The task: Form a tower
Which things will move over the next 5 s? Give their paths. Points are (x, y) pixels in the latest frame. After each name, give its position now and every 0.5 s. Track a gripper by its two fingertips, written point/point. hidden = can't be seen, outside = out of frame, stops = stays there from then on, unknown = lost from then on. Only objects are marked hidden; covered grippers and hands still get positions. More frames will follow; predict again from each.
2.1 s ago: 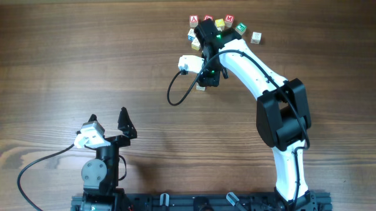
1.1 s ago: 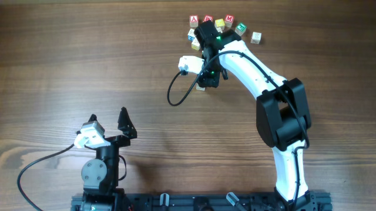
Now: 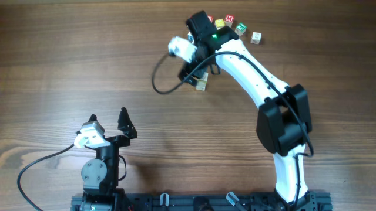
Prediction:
right gripper: (189, 81)/(199, 67) (198, 77)/(207, 72) (208, 73)/(216, 77) (209, 72)/(216, 78) (208, 71)/(216, 76) (208, 70)/(216, 76) (208, 64)/(216, 69) (201, 66)/(210, 68) (192, 69)/(202, 69) (194, 70)/(204, 69) (195, 71)/(204, 71)

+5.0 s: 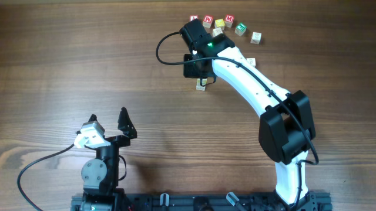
right gripper: (195, 71)/(204, 71) (195, 70)/(204, 70) (194, 68)/(204, 69) (196, 66)/(206, 68) (203, 64)/(213, 65) (204, 66)/(213, 68) (203, 67)/(216, 71) (200, 65)/(222, 75) (194, 65)/(225, 80) (184, 73)/(215, 85) (183, 75)/(212, 85)

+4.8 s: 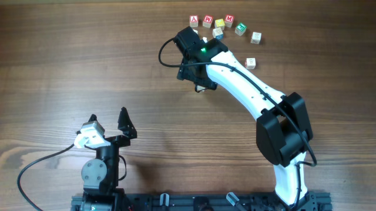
right gripper: (183, 75)/(212, 84) (183, 76)/(212, 85) (189, 79)/(209, 86) (187, 79)/(210, 86) (184, 76)/(213, 87) (188, 76)/(211, 85) (192, 78)/(207, 84) (192, 77)/(208, 83) (192, 77)/(208, 83) (195, 78)/(209, 81) (195, 79)/(210, 80)

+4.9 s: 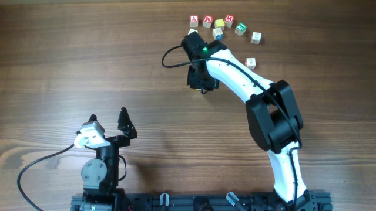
right gripper: (196, 79)/(209, 80) (192, 79)/(214, 81) (184, 69)/(221, 74) (226, 63)/(256, 73) (236, 64)/(265, 73) (246, 64)/(275, 73) (241, 66)/(271, 72) (214, 71)/(247, 71) (187, 76)/(223, 69) (186, 82)/(224, 73) (225, 90)/(261, 87)

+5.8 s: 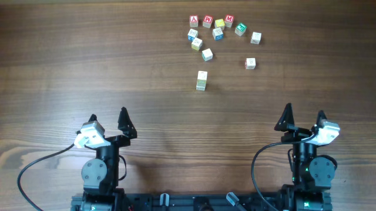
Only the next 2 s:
left gripper: (93, 114)/(123, 107) (95, 114)/(126, 108) (103, 111)/(135, 111) stops

